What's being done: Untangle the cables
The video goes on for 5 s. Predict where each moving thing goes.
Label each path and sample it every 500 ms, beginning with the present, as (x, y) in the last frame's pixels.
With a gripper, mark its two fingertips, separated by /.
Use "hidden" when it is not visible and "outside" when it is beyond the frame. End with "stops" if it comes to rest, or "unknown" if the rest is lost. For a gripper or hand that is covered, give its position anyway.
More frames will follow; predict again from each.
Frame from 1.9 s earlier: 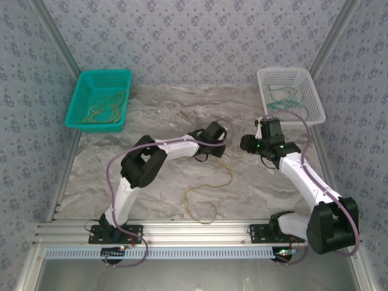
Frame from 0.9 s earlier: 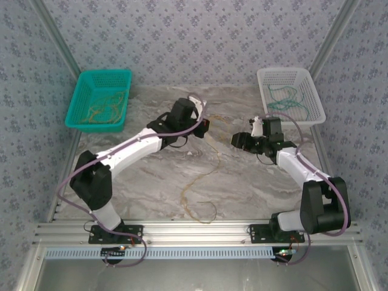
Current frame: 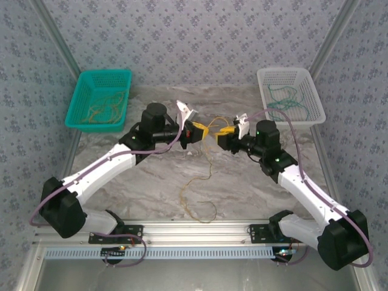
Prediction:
thin yellow cable: (199, 181) (198, 181) (198, 181) (198, 181) (198, 181) (200, 181) (201, 181) (201, 180) (201, 179) (194, 173) (179, 157)
yellow cable: (206, 161) (207, 159) (204, 164) (202, 165) (203, 164) (208, 161) (209, 160) (210, 159) (210, 158) (212, 145) (223, 136)
robot's left gripper: (207, 130)/(208, 131) (200, 129)/(200, 129) (201, 130)/(202, 130) (202, 131)/(202, 131) (202, 131)/(202, 132) (202, 134)/(202, 135) (191, 131)/(196, 136) (174, 137)/(187, 138) (196, 132)/(203, 132) (192, 124)/(192, 124) (127, 100)/(127, 100)
robot's right gripper: (216, 135)/(221, 131) (231, 125)/(231, 124) (218, 136)/(229, 127) (218, 141)/(233, 124) (210, 138)/(220, 125) (216, 128)/(217, 127) (219, 127)/(219, 127) (221, 125)/(221, 124) (221, 122)/(222, 122) (230, 119)/(231, 119) (269, 115)/(270, 116)

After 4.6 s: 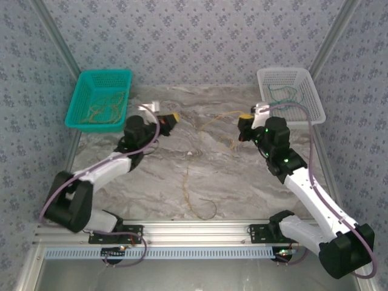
thin yellow cable: (193, 171) (175, 153) (158, 135) (144, 130) (137, 145) (112, 158) (144, 142) (158, 145) (162, 145) (162, 143) (143, 127)
yellow cable: (212, 141) (226, 135) (240, 128) (259, 126) (284, 130) (303, 129) (244, 129) (240, 131) (237, 132) (235, 133) (226, 135)
robot's left gripper: (177, 115)/(177, 115) (117, 101)/(118, 100) (91, 111)/(92, 110) (74, 125)/(74, 124) (66, 141)/(67, 141) (71, 140)/(72, 139) (128, 126)/(128, 126) (157, 125)/(163, 125) (157, 137)/(171, 137) (168, 138)/(168, 138) (137, 103)/(137, 102)
robot's right gripper: (240, 117)/(241, 117) (274, 116)/(275, 116) (299, 120)/(300, 120) (330, 126)/(331, 126) (360, 114)/(361, 115) (340, 95)/(340, 96) (256, 96)/(256, 96) (233, 104)/(234, 104) (233, 105)/(233, 105) (232, 105)/(233, 105) (227, 108)/(228, 109)

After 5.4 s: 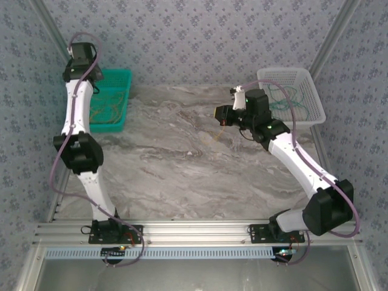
yellow cable: (213, 138) (206, 142) (203, 141) (197, 139) (179, 131) (173, 133) (198, 140) (210, 145) (189, 135) (181, 136) (181, 136)
robot's left gripper: (87, 75)/(88, 75) (97, 94)/(108, 91) (77, 96)/(98, 88) (120, 120)/(139, 116) (142, 130)/(161, 133) (130, 129)/(147, 130) (136, 127)/(152, 128) (135, 125)/(151, 125) (138, 124)/(155, 124) (155, 128)/(174, 129) (162, 128)/(182, 128)
robot's right gripper: (215, 111)/(215, 111) (207, 115)/(207, 115) (203, 114)/(204, 114) (195, 114)/(195, 114) (164, 94)/(164, 94) (183, 116)/(183, 116) (200, 109)/(201, 109) (210, 110)/(210, 110) (180, 114)/(181, 114) (176, 113)/(190, 112) (201, 111)/(216, 112)

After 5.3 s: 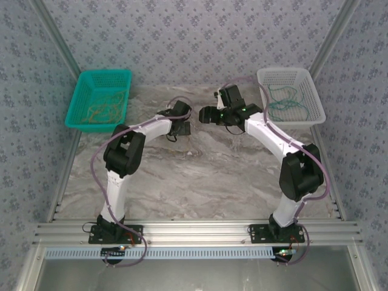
yellow cable: (181, 136) (181, 140) (179, 140) (178, 138) (176, 138) (171, 138) (164, 135) (163, 132) (157, 129) (134, 114) (110, 100)
robot's left gripper: (164, 131)/(183, 130) (173, 131)/(173, 131) (167, 130)/(168, 130) (169, 131)/(187, 131) (173, 130)/(178, 130) (165, 132)/(172, 131) (147, 122)/(166, 120) (160, 124)/(165, 123) (160, 124)/(160, 124) (133, 86)/(134, 85) (85, 52)/(85, 52)

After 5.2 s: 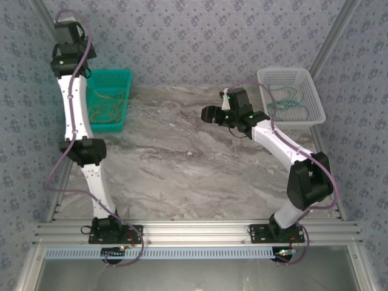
yellow cable: (101, 95) (108, 100) (110, 102) (109, 103) (109, 103) (109, 103) (108, 103) (105, 104) stops
robot's left gripper: (79, 47)/(79, 47) (98, 101)/(111, 99) (117, 72)/(135, 76) (141, 94)/(152, 106) (138, 96)/(148, 107) (138, 100)/(139, 100) (132, 78)/(132, 78) (87, 86)/(88, 86) (91, 110)/(103, 107) (78, 121)/(101, 110) (102, 151)/(123, 145)
robot's right gripper: (203, 115)/(217, 117) (203, 115)/(217, 117) (203, 115)/(217, 117) (208, 116)/(222, 119) (209, 118)/(223, 121) (209, 119)/(223, 121) (209, 118)/(223, 121) (209, 118)/(223, 120) (209, 118)/(223, 120) (216, 120)/(235, 119) (266, 143)/(288, 148)

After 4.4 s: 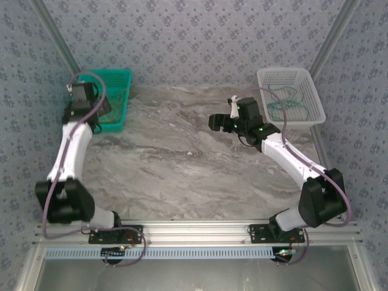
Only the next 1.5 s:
robot's left gripper: (77, 112)/(100, 103) (100, 154)/(122, 148) (103, 147)/(123, 142) (107, 139)/(128, 136)
robot's right gripper: (212, 120)/(229, 120) (258, 140)/(280, 143) (264, 143)/(285, 146) (258, 139)/(278, 140)

